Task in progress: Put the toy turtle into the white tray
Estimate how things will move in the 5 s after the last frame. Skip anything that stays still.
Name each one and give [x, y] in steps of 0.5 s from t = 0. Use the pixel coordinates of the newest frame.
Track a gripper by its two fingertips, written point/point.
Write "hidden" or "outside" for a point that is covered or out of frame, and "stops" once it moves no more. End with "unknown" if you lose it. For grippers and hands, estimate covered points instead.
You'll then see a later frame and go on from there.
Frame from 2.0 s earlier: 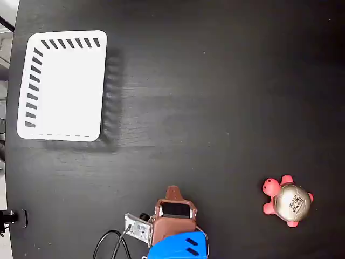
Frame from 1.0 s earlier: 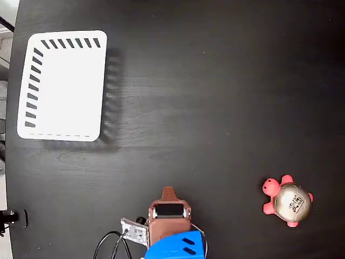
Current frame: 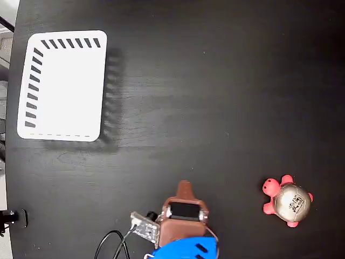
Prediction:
brown robot gripper: [184, 181]/[184, 184] [222, 197]/[222, 200] [261, 213]/[259, 216] [293, 223]/[289, 229] [302, 212]/[290, 228] [312, 201]/[291, 227] [314, 190]/[287, 225] [313, 187]/[284, 223] [312, 186]/[282, 221] [308, 183]/[280, 218] [306, 183]/[280, 217]

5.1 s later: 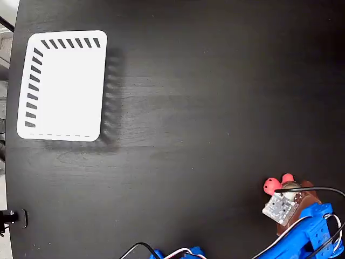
pink toy turtle with gold shell: [290, 200] [288, 203] [284, 207] [269, 184] [207, 144] [123, 101] [68, 81] [64, 84] [63, 85] stops
brown robot gripper: [306, 183]/[280, 217] [301, 191]/[280, 217] [297, 193]/[276, 220] [281, 168]/[264, 200] [213, 121]/[207, 160] [120, 79]/[130, 119] [58, 63]/[73, 101] [55, 65]/[69, 103] [53, 67]/[67, 104] [52, 69]/[66, 107] [47, 72]/[62, 111]

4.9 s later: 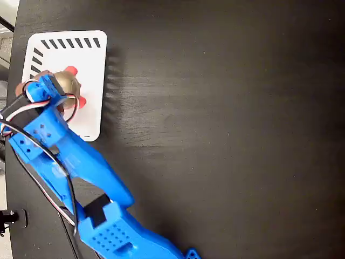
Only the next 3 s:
pink toy turtle with gold shell: [58, 91] [70, 75] stops
brown robot gripper: [47, 73]/[61, 111] [46, 70]/[62, 112] [50, 71]/[65, 110] [82, 82]/[92, 108] [154, 114]/[154, 121] [169, 159]/[169, 163] [169, 180]/[169, 183]

